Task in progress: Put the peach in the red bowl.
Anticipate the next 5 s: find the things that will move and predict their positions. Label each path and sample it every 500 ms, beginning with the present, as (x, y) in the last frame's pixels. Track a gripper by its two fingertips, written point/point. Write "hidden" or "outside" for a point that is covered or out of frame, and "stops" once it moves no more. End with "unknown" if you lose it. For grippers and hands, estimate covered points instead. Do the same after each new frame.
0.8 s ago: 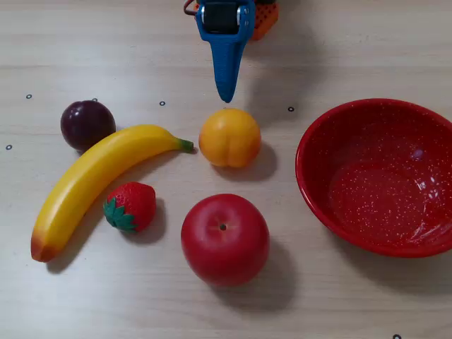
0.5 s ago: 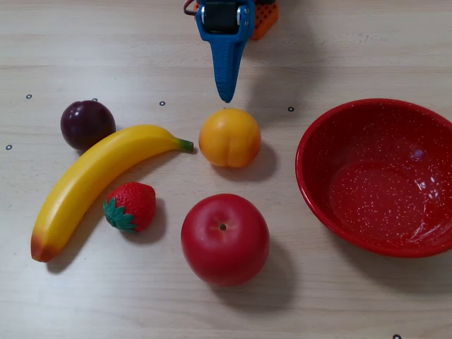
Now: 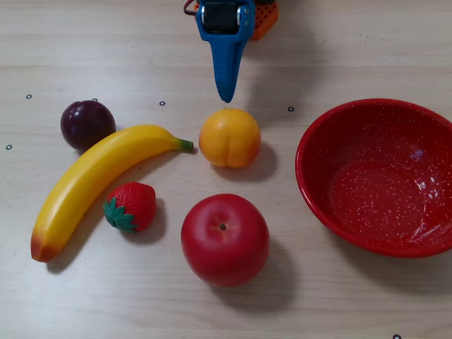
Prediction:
yellow-orange peach: (230, 138) (230, 138) (230, 138) (230, 138) (230, 138) (230, 137) (231, 136) (231, 131) (272, 53) (368, 67) (394, 165)
blue gripper: (227, 101)/(227, 95) (228, 89)/(228, 85) (224, 93)/(225, 82) (230, 141)/(229, 103) (226, 164)/(227, 112) (225, 178)/(226, 118) (225, 175)/(226, 120) (225, 167)/(226, 116) (273, 77)/(265, 49) (388, 95)/(347, 67) (444, 185)/(374, 137)

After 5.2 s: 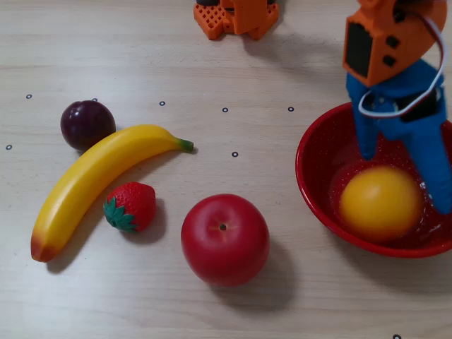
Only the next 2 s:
yellow-orange peach: (381, 203) (389, 173) (398, 155) (376, 167) (379, 162)
blue gripper: (444, 212)/(367, 157) (352, 124)/(320, 100) (244, 66)/(243, 61) (227, 81)/(227, 76) (222, 100)/(222, 94)

